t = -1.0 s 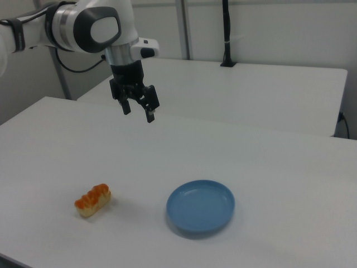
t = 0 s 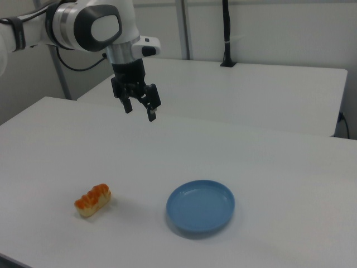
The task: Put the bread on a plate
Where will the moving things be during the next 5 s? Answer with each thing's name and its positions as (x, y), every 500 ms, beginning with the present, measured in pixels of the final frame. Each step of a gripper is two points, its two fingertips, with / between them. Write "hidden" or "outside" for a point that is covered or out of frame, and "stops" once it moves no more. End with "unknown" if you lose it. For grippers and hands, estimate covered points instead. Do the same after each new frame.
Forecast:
orange-topped bread loaf: (93, 200) (93, 200) (93, 200) (93, 200) (93, 200) (93, 200) (92, 199) (92, 199) (115, 195) (150, 189) (185, 183)
gripper: (152, 120)/(130, 113) (150, 118)/(128, 112) (121, 127)/(99, 120) (98, 152)/(79, 146) (94, 177)/(75, 171) (98, 197)/(79, 191) (102, 205)/(84, 200) (98, 205)/(92, 204) (105, 188)/(99, 186) (152, 170)/(145, 168) (195, 182)/(188, 180)

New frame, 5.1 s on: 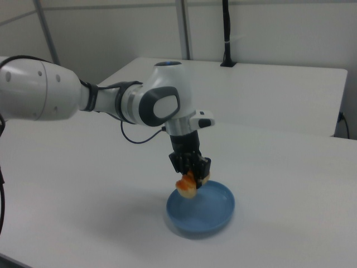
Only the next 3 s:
orange-topped bread loaf: (193, 182) (196, 191) (200, 196) (203, 199) stops
gripper: (199, 186)/(192, 184) (204, 198)/(195, 195) (213, 202)/(190, 196) (214, 174)/(191, 168) (163, 132)/(140, 127) (135, 120)/(113, 115) (134, 120)/(112, 115)

